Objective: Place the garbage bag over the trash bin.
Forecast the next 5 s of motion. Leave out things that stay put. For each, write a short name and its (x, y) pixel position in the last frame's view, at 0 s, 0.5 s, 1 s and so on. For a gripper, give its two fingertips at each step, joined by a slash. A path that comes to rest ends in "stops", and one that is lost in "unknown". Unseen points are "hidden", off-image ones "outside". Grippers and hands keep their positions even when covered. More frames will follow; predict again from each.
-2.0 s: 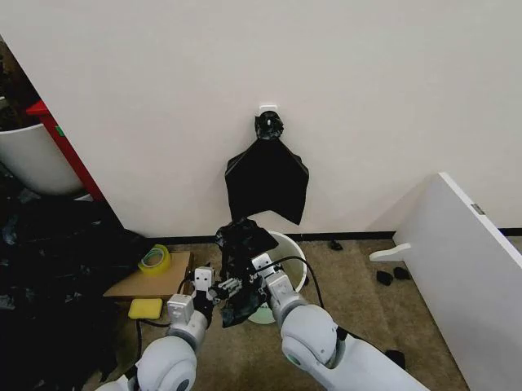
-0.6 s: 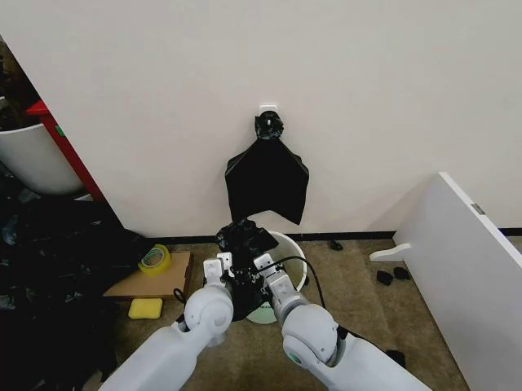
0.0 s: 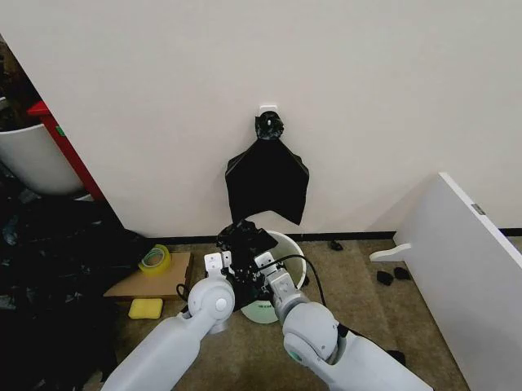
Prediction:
black garbage bag: (246, 264) (245, 261) (242, 258) (246, 254) (249, 259) (250, 260) (251, 264) (252, 271) (253, 276) stops
white round trash bin: (268, 276) (267, 276) (257, 268) (246, 258) (244, 259) (243, 260) (245, 263) (249, 269) (251, 273) stops
robot's left gripper: (228, 273)/(246, 270) (232, 274)/(234, 274) (221, 266)/(221, 266) (210, 259)/(210, 259) (206, 261)/(206, 261) (206, 259)/(206, 259) (211, 262)/(211, 262) (209, 258)/(210, 258) (211, 257)/(212, 257) (210, 258)/(211, 258) (206, 256)/(207, 256)
robot's right gripper: (256, 257)/(256, 257) (257, 256)/(257, 257) (263, 253)/(263, 253) (297, 249)/(297, 249) (308, 261)/(308, 261) (304, 256)/(290, 262) (292, 241)/(261, 268) (260, 242)/(238, 276) (248, 247)/(234, 273) (243, 262)/(240, 268) (241, 259)/(241, 259)

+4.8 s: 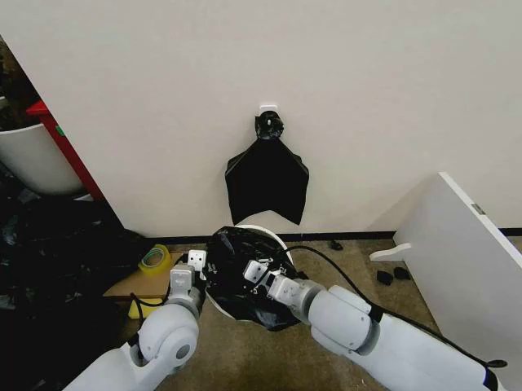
black garbage bag: (251, 277) (249, 275) (246, 274) (254, 271) (255, 271) (252, 270) (245, 265) (246, 267) (250, 269) stops
white round trash bin: (250, 273) (251, 274) (254, 274) (259, 275) (259, 277) (256, 278) (248, 275) (248, 277) stops
robot's left gripper: (209, 258)/(210, 258) (208, 251)/(208, 251) (211, 247)/(212, 247) (214, 240)/(215, 240) (226, 244)/(227, 244) (214, 246)/(214, 246) (207, 254)/(207, 254) (210, 260)/(210, 260) (214, 262)/(215, 262) (216, 264)/(216, 264) (211, 263)/(211, 263)
robot's right gripper: (243, 264)/(243, 264) (241, 241)/(241, 241) (273, 208)/(273, 208) (297, 226)/(296, 226) (295, 232)/(295, 232) (310, 228)/(303, 232) (332, 225)/(308, 240) (281, 279)/(260, 321) (268, 286)/(255, 316) (269, 293)/(267, 298) (272, 311)/(272, 311)

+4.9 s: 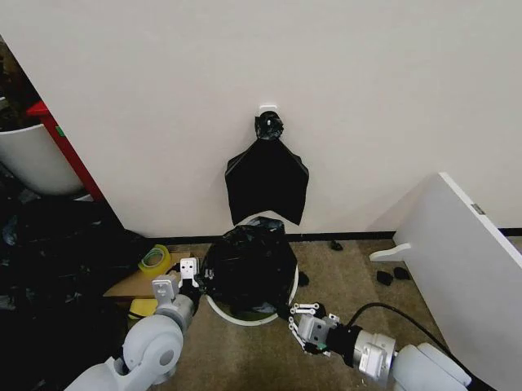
black garbage bag: (250, 270) (252, 275) (254, 281) (255, 285) (250, 280) (245, 275) (246, 275) (256, 280) (258, 281) stops
robot's left gripper: (212, 263)/(213, 263) (210, 264)/(211, 263) (215, 276)/(215, 276) (220, 285)/(221, 285) (219, 282)/(219, 282) (209, 274)/(210, 274) (208, 273)/(209, 273) (217, 269)/(218, 269) (219, 271)/(220, 271) (220, 273)/(221, 273) (215, 269)/(215, 269)
robot's right gripper: (270, 304)/(270, 304) (273, 331)/(273, 331) (286, 327)/(286, 327) (290, 326)/(290, 326) (286, 330)/(285, 336) (287, 319)/(279, 351) (317, 247)/(286, 270) (306, 242)/(275, 257) (292, 259)/(277, 266) (286, 261)/(286, 261) (310, 250)/(310, 250)

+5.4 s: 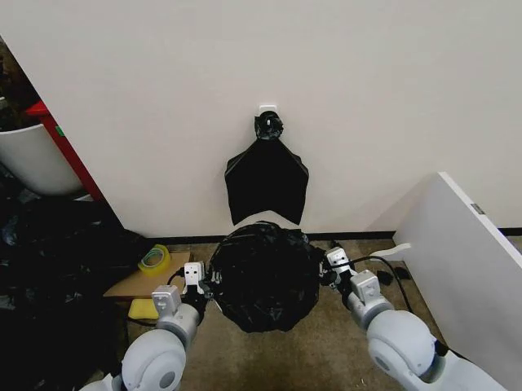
black garbage bag: (264, 276) (265, 278) (252, 271) (251, 276) (253, 276) (254, 277) (252, 276) (247, 271) (248, 272) (251, 273) (252, 274)
white round trash bin: (259, 278) (258, 277) (249, 275) (249, 278) (250, 279) (251, 280) (250, 279) stops
robot's left gripper: (221, 262)/(221, 262) (223, 257)/(224, 257) (209, 263)/(209, 263) (210, 276)/(210, 276) (210, 280)/(211, 280) (213, 282)/(213, 282) (214, 281)/(214, 281) (209, 277)/(210, 277) stops
robot's right gripper: (317, 250)/(317, 251) (323, 256)/(323, 256) (338, 250)/(321, 256) (292, 286)/(263, 316) (271, 313)/(257, 337) (260, 323)/(259, 326) (260, 340)/(260, 340) (263, 353)/(260, 358) (258, 336)/(239, 348) (262, 325)/(244, 330) (256, 322)/(253, 322)

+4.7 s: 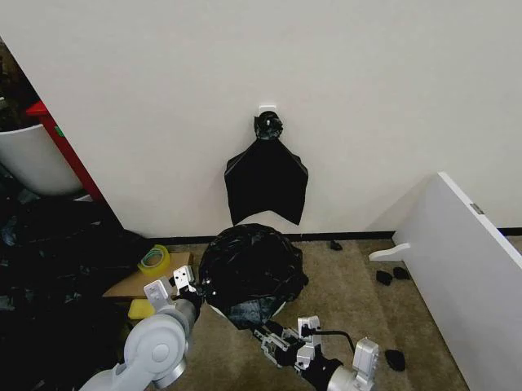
black garbage bag: (252, 274) (252, 275) (253, 277) (250, 275) (247, 275) (250, 279) (251, 280) (254, 279) (258, 283) stops
white round trash bin: (249, 277) (249, 277) (250, 278) (247, 276) (245, 276) (249, 279) (250, 279) (254, 280) (257, 283) stops
robot's left gripper: (211, 278)/(211, 277) (211, 278)/(212, 278) (213, 278)/(213, 278) (212, 277)/(212, 277) (209, 278)/(209, 277) (212, 280)/(212, 280) (212, 280)/(212, 280) (215, 284)/(215, 284) (220, 291)/(220, 291) (223, 298)/(224, 297) (227, 300)/(227, 300)
robot's right gripper: (260, 322)/(248, 324) (255, 323)/(255, 323) (263, 340)/(263, 340) (271, 337)/(271, 338) (272, 329)/(258, 337) (266, 323)/(257, 328) (262, 330)/(262, 330) (278, 329)/(278, 329) (279, 324)/(278, 324) (279, 323)/(279, 323) (285, 321)/(285, 321)

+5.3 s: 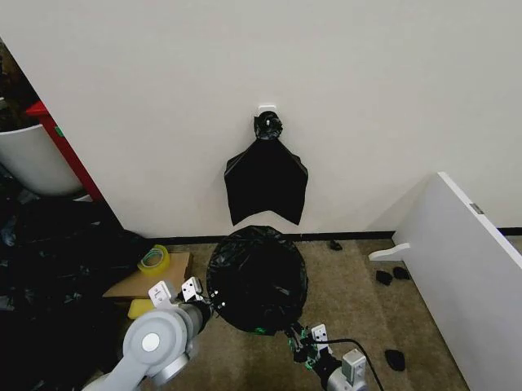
black garbage bag: (257, 280) (246, 273) (247, 273) (257, 280) (266, 287) (272, 293) (273, 296) (275, 300) (276, 304) (273, 302) (268, 301)
white round trash bin: (257, 282) (246, 275) (247, 275) (257, 281) (266, 288) (272, 293) (273, 296) (275, 299) (276, 301) (273, 299) (268, 298)
robot's left gripper: (223, 298)/(223, 297) (215, 290)/(215, 290) (210, 282)/(211, 282) (222, 284)/(222, 283) (227, 286)/(227, 286) (232, 290)/(232, 290) (232, 291)/(232, 291) (233, 294)/(233, 294) (233, 295)/(233, 295) (232, 295)/(232, 295) (219, 290)/(219, 289)
robot's right gripper: (285, 321)/(281, 323) (308, 324)/(288, 332) (308, 304)/(294, 308) (279, 287)/(279, 287) (265, 283)/(265, 283) (268, 283)/(268, 283) (276, 284)/(276, 284) (274, 279)/(274, 279) (271, 280)/(271, 280) (263, 283)/(263, 283) (255, 289)/(246, 294)

